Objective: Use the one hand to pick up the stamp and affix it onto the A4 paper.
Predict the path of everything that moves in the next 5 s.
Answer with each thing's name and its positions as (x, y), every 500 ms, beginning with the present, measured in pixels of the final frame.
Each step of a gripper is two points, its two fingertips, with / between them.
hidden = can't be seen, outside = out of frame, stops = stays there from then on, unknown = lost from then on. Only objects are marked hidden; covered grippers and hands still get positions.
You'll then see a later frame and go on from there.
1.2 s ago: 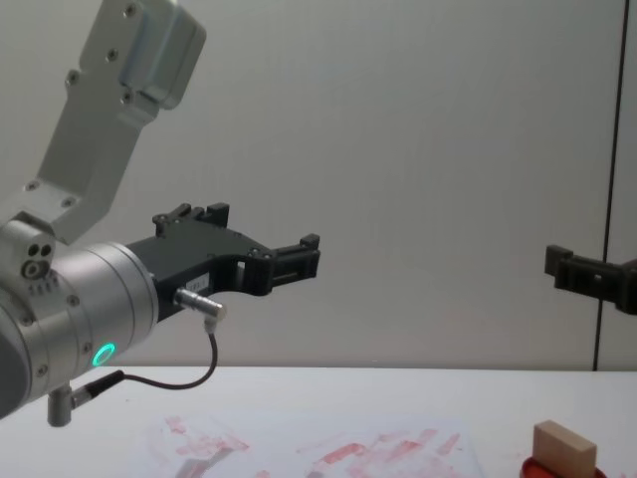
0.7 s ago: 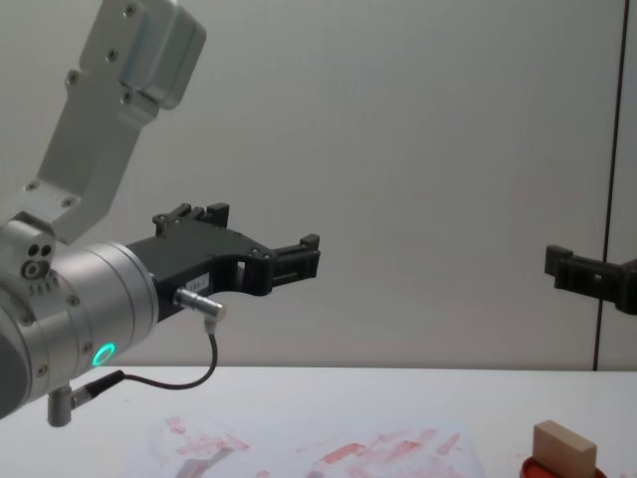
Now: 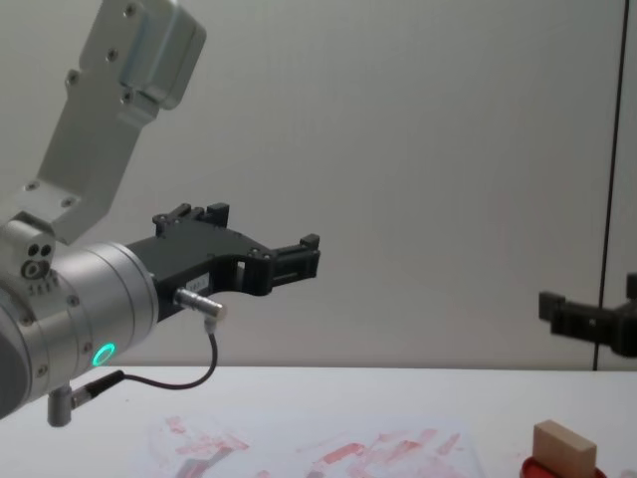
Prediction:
wooden block stamp: (564, 453) (564, 453) (564, 453) (564, 453) (565, 451) (530, 433) (486, 412) (457, 418) (456, 459) (459, 476) hidden
robot's right gripper: (540, 306)/(622, 287) (539, 371)/(615, 345) (531, 426)/(603, 397) (529, 451)/(586, 427) (546, 450)/(569, 440) (537, 420)/(553, 414) (472, 380)/(487, 373) (439, 412)/(455, 403) (442, 470)/(457, 459) outside outside

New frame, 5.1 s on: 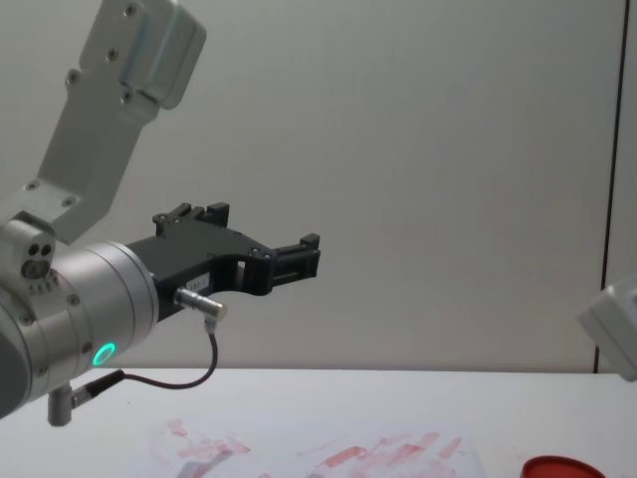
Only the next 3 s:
wooden block stamp: hidden hidden hidden (545, 413) (558, 436) (566, 450) (565, 451)
robot's right gripper: outside (464, 426)/(480, 418) (505, 384)/(521, 377) (531, 411)/(547, 403) (543, 434)/(558, 425) (544, 453)/(573, 437) (522, 413)/(584, 386)

